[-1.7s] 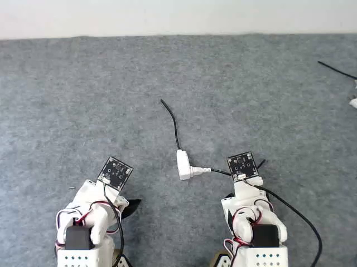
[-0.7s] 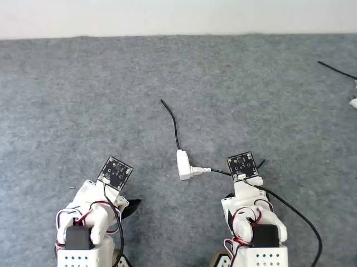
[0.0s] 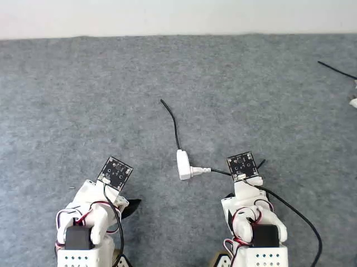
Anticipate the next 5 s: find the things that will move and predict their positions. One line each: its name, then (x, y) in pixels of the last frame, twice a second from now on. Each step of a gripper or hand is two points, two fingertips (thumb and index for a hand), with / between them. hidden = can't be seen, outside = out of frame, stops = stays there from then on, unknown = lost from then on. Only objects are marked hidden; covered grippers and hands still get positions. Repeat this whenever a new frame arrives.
white socket with inserted plug and black cords: (188, 166) (188, 166) (188, 166) (188, 166) (188, 170) (189, 177) (255, 151) (321, 125) (340, 148) (324, 48) (305, 52)
left gripper: (110, 183)/(141, 200) (117, 184)/(146, 203) (124, 185)/(151, 206) (128, 185)/(155, 208) (128, 185)/(155, 208) (128, 185)/(155, 208) (128, 185)/(155, 208) (128, 185)/(155, 208) (128, 185)/(155, 208) stops
hand on the right: outside outside outside outside (177, 180)/(190, 163) (168, 176)/(184, 163) (231, 161)/(246, 120) (294, 147)/(308, 78) (349, 233)/(344, 196) outside outside

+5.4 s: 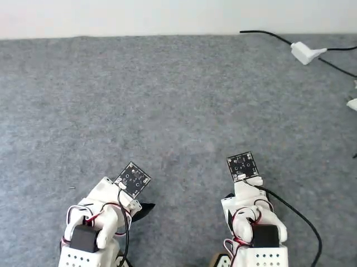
white socket with black cord: hidden hidden hidden (256, 120) (245, 130) (250, 131) (255, 131) (246, 133) (191, 142) (165, 156) (163, 160)
white two-prong plug with black cord: hidden hidden hidden (229, 128) (216, 123) (215, 141) (217, 158) (234, 172) stops
hand on the right: outside outside outside (260, 134)/(265, 121) (246, 146)/(250, 131) (250, 151)/(256, 138) (258, 155)/(262, 143) (270, 152)/(259, 133) (194, 158)/(199, 138) (183, 168)/(174, 160) (186, 170)/(170, 163)

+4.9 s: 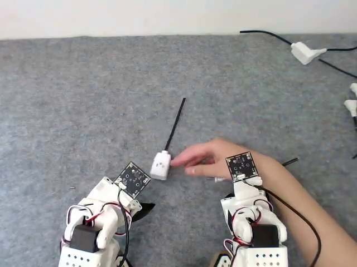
white socket with black cord: (163, 160) (161, 160) (156, 165) stops
left gripper: (129, 181)/(155, 204) (129, 181)/(155, 204) (129, 181)/(155, 204) (129, 181)/(155, 204) (129, 181)/(155, 204) (129, 181)/(155, 204) (129, 181)/(155, 204) (125, 175)/(153, 200) (120, 166)/(151, 194) (115, 157)/(148, 189) (134, 168)/(153, 205)
right gripper: (232, 193)/(248, 190) (232, 193)/(248, 190) (232, 193)/(248, 190) (232, 193)/(248, 190) (232, 193)/(248, 190) (232, 193)/(248, 190) (232, 193)/(248, 190) (236, 189)/(251, 185) (240, 185)/(256, 178) (244, 180)/(261, 172) (223, 190)/(230, 172)
hand on the right: (186, 171)/(171, 164) (185, 169)/(164, 157) (228, 150)/(215, 141) outside outside outside outside outside outside outside outside

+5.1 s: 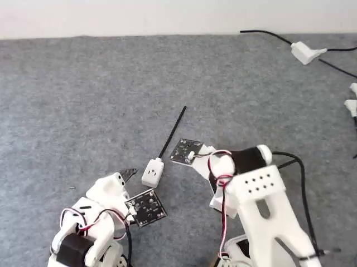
white two-prong plug with black cord: (233, 175) (233, 175) (234, 173) (234, 171) (234, 172) (233, 179) (233, 186) (235, 169) (239, 157) (239, 140) (233, 152)
left gripper: (138, 170)/(155, 209) (131, 167)/(151, 204) (130, 167)/(151, 204) (130, 168)/(151, 204) (129, 168)/(151, 204) (129, 168)/(151, 204) (129, 168)/(151, 204) (129, 168)/(151, 204) (129, 167)/(151, 203) (127, 165)/(152, 199) (126, 164)/(152, 199)
right gripper: (219, 192)/(224, 172) (218, 186)/(223, 167) (224, 181)/(227, 165) (229, 177)/(231, 164) (232, 176)/(233, 166) (231, 182)/(233, 174) (230, 187)/(232, 181) (232, 170)/(235, 165) (234, 157)/(239, 151) (233, 137)/(238, 133) (229, 150)/(236, 144)

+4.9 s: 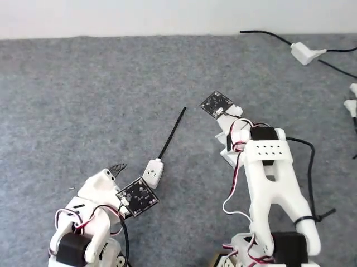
white two-prong plug with black cord: (233, 148) (236, 168) (237, 168) (237, 168) (237, 168) (239, 166) (242, 158) (245, 153) (253, 158) (262, 167) (262, 171)
right gripper: (227, 146)/(232, 141) (239, 169)/(249, 157) (254, 184)/(266, 172) (252, 191)/(263, 179) (257, 194)/(268, 182) (257, 191)/(261, 187) (261, 179)/(265, 175) (266, 165)/(269, 161) (266, 151)/(272, 144) (262, 148)/(273, 138) (257, 155)/(268, 144)

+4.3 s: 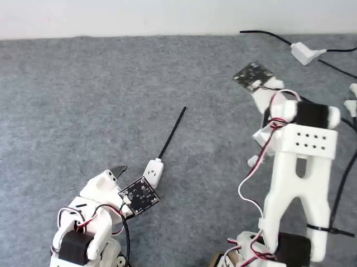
white two-prong plug with black cord: (262, 165) (262, 170) (263, 174) (263, 179) (263, 180) (264, 184) (252, 181) (241, 179) (232, 177) (232, 173) (234, 148)
right gripper: (264, 146)/(275, 135) (259, 152)/(270, 141) (253, 159)/(265, 147) (248, 166)/(261, 154) (251, 172)/(263, 160) (252, 184)/(263, 172) (243, 181)/(252, 172) (234, 179)/(241, 171) (226, 176)/(231, 171) (226, 172)/(231, 167) (228, 147)/(233, 142)

